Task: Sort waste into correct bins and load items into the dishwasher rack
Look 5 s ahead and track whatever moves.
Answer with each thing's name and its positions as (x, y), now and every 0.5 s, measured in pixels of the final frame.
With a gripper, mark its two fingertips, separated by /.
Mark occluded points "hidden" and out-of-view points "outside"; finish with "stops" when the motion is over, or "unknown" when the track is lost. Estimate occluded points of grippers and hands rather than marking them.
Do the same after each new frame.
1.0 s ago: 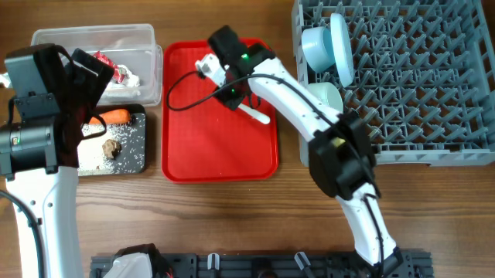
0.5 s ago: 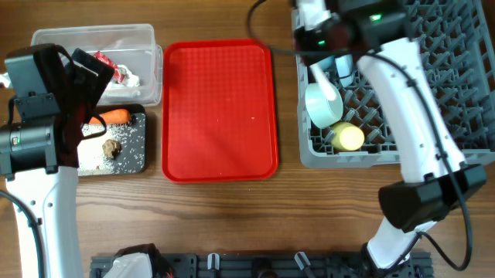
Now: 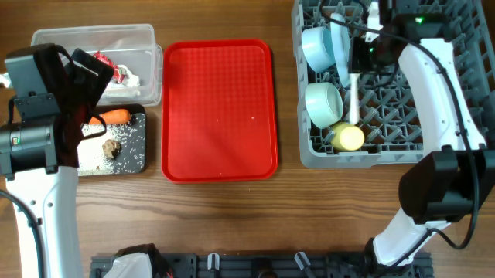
white plastic utensil: (354, 96) (360, 109) stops
robot's left gripper: (74, 102)/(99, 62) (74, 102)/(99, 62) (74, 102)/(99, 62) (74, 102)/(99, 62) (74, 102)/(99, 62) (74, 102)/(99, 62) (74, 102)/(99, 62) (76, 106)/(100, 66) (107, 121)/(140, 105) (128, 148)/(160, 141) (124, 147)/(163, 144)
robot's right gripper: (349, 65)/(367, 66) (334, 62)/(366, 60) (351, 72)/(397, 65) (349, 42)/(397, 31) (346, 130)/(389, 122) (352, 141)/(394, 139) stops

